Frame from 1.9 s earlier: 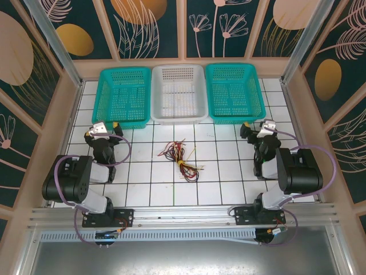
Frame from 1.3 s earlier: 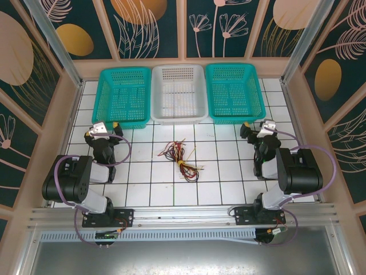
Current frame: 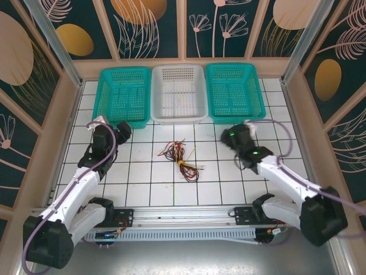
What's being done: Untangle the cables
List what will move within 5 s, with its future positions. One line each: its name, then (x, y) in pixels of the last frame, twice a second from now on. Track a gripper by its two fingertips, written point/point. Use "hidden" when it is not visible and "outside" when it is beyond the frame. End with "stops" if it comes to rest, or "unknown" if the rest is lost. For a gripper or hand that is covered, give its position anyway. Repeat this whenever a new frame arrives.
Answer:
bundle of red, black and yellow cables: (181, 162) (181, 162) (180, 162) (176, 154) (171, 146) (167, 142) (165, 142) (164, 142) (164, 140) (164, 134) (165, 127)
yellow cable: (184, 162) (184, 162) (182, 164) (177, 154) (171, 145) (167, 141) (164, 141) (163, 142) (163, 142) (165, 139) (167, 133)
black cable: (180, 162) (180, 162) (179, 163) (175, 155) (170, 148) (165, 143) (163, 143) (163, 144) (164, 143) (164, 138) (165, 132)
robot's left gripper: (109, 133)/(123, 124) (131, 142)/(146, 135) (140, 148)/(153, 141) (155, 144)/(166, 141) (162, 129)/(172, 127) (159, 138)/(169, 135) (162, 134)/(169, 129) (163, 133)/(167, 130) (166, 134)/(166, 133) (164, 124)/(164, 124) (165, 119)/(165, 119)
robot's right gripper: (227, 134)/(242, 141) (182, 165)/(197, 163) (181, 168)/(185, 167) (176, 150)/(177, 150) (169, 146)/(170, 146) (170, 148)/(171, 148) (165, 147)/(166, 147) (165, 149)/(166, 148) (166, 151)/(166, 150) (167, 138)/(184, 130) (183, 119)/(194, 118)

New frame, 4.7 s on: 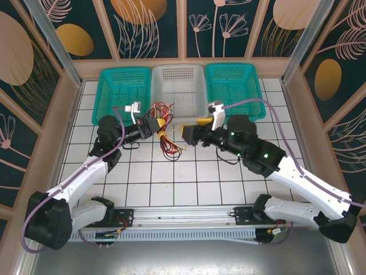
bundle of red, black and yellow cables: (164, 130) (165, 125) (166, 120) (161, 113) (151, 105) (141, 96) (140, 99) (151, 110) (155, 109) (154, 100) (160, 102)
yellow cable: (166, 136) (168, 131) (169, 127) (165, 120) (156, 112) (148, 104) (149, 106) (159, 112) (162, 114) (159, 107) (164, 107)
black cable: (164, 135) (165, 130) (166, 125) (161, 118) (153, 109) (144, 100) (142, 103) (152, 114) (156, 113) (156, 104) (161, 106)
robot's left gripper: (164, 122)/(164, 121) (166, 118)/(166, 118) (167, 116)/(168, 116) (163, 98)/(162, 98) (143, 78)/(143, 78) (131, 86)/(131, 85) (129, 90)/(129, 90) (149, 103)/(149, 103) (149, 98)/(149, 98) (145, 82)/(145, 81) (157, 91)/(158, 90)
robot's right gripper: (181, 127)/(196, 122) (181, 121)/(188, 120) (183, 120)/(183, 120) (180, 113)/(180, 113) (170, 122)/(170, 122) (157, 130)/(157, 130) (161, 114)/(161, 114) (191, 88)/(191, 88) (187, 107)/(187, 107) (191, 118)/(198, 118) (190, 96)/(196, 94)

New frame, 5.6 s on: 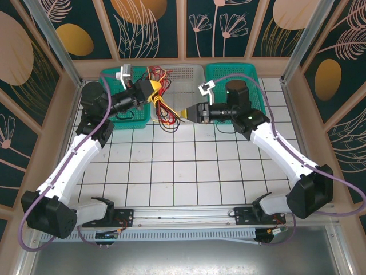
bundle of red, black and yellow cables: (162, 99) (162, 100) (158, 93) (149, 89) (141, 94) (139, 101) (136, 107) (140, 107) (145, 105) (142, 108) (140, 110)
yellow cable: (164, 104) (164, 105) (159, 102) (152, 100) (146, 104) (144, 110) (142, 116) (149, 113) (157, 108) (157, 109) (156, 110)
black cable: (162, 104) (162, 105) (159, 98) (152, 93) (143, 97) (140, 104) (137, 110) (141, 111) (146, 109) (144, 112) (142, 114)
robot's left gripper: (160, 86)/(160, 85) (160, 87)/(160, 86) (157, 78)/(157, 78) (143, 75)/(143, 75) (139, 88)/(139, 88) (145, 98)/(145, 97) (132, 97)/(133, 96) (132, 101)/(133, 100) (141, 96)/(141, 96) (154, 93)/(153, 93) (137, 77)/(137, 77)
robot's right gripper: (181, 114)/(185, 113) (181, 116)/(182, 116) (175, 128)/(175, 128) (153, 130)/(153, 130) (152, 109)/(152, 109) (186, 82)/(188, 82) (132, 132)/(146, 125) (140, 130)/(143, 129) (167, 103)/(167, 103) (180, 107)/(180, 107) (150, 141)/(150, 141)

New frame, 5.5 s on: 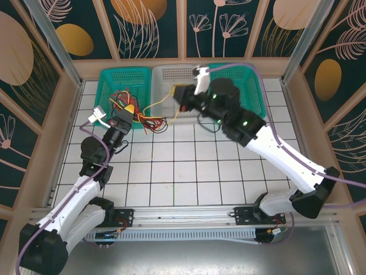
bundle of red, black and yellow cables: (137, 112) (148, 103) (131, 91) (124, 110) (133, 132) (160, 143) (175, 144) stops
yellow cable: (155, 112) (169, 121) (146, 126) (144, 125) (166, 122) (175, 133) (171, 131) (171, 121) (181, 106) (178, 103) (164, 106)
black cable: (140, 116) (150, 107) (134, 95) (127, 112) (135, 135) (161, 145) (172, 144) (170, 142) stops
robot's left gripper: (131, 106)/(132, 106) (143, 95)/(143, 95) (114, 82)/(114, 82) (115, 103)/(115, 102) (128, 126)/(128, 125) (128, 147)/(134, 138) (132, 146)/(138, 139) (137, 141)/(143, 135) (114, 97)/(125, 93) (142, 102)/(147, 99) (157, 110)/(156, 101)
robot's right gripper: (173, 88)/(173, 88) (187, 121)/(187, 121) (145, 152)/(145, 152) (149, 122)/(149, 122) (198, 99)/(198, 99) (184, 118)/(184, 118) (160, 113)/(160, 113) (161, 114)/(161, 114) (189, 91)/(190, 91) (182, 94)/(183, 94) (165, 103)/(165, 103)

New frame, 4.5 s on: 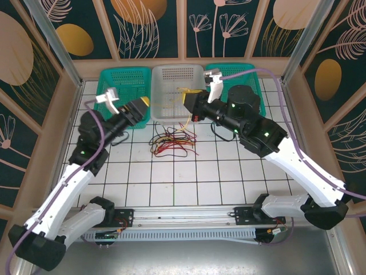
yellow cable: (178, 103) (164, 106) (153, 106) (149, 105) (154, 108) (150, 111) (130, 76) (124, 67) (127, 75) (129, 79) (130, 78)
robot's left gripper: (140, 101)/(146, 98) (156, 110)/(156, 101) (157, 110)/(154, 100) (157, 110)/(153, 99) (156, 112)/(153, 101) (157, 110)/(156, 105) (150, 91)/(151, 91) (140, 73)/(140, 73) (131, 80)/(131, 80) (130, 94)/(142, 92) (114, 81)/(130, 75)
robot's right gripper: (183, 94)/(183, 94) (165, 102)/(165, 102) (157, 109)/(157, 109) (158, 111)/(158, 111) (162, 108)/(162, 108) (153, 122)/(153, 122) (151, 125)/(154, 124) (185, 111)/(196, 110) (189, 123)/(199, 122) (190, 124)/(200, 123) (183, 130)/(196, 131)

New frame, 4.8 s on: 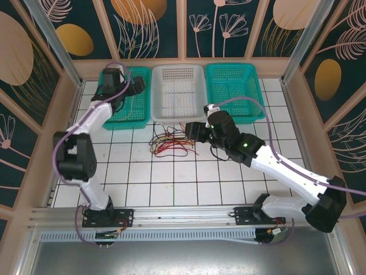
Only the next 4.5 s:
bundle of red, black and yellow cables: (173, 143) (173, 143) (172, 142) (178, 154) (181, 159) (181, 159) (185, 161) (193, 166) stops
black cable: (170, 139) (170, 139) (168, 139) (169, 146) (170, 148) (170, 149) (173, 152) (178, 157) (178, 148) (177, 139)
robot's left gripper: (122, 86)/(140, 82) (112, 106)/(127, 100) (124, 124)/(133, 118) (137, 131)/(144, 127) (142, 142)/(149, 139) (136, 142)/(141, 139) (136, 141)/(141, 138) (142, 137)/(148, 133) (149, 127)/(154, 124) (151, 112)/(158, 111)
robot's right gripper: (187, 127)/(199, 127) (169, 137)/(183, 137) (163, 145)/(172, 145) (190, 164)/(192, 164) (184, 145)/(195, 145) (159, 146)/(167, 144) (165, 151)/(165, 151) (172, 148)/(172, 148) (174, 125)/(174, 125) (174, 108)/(174, 108)

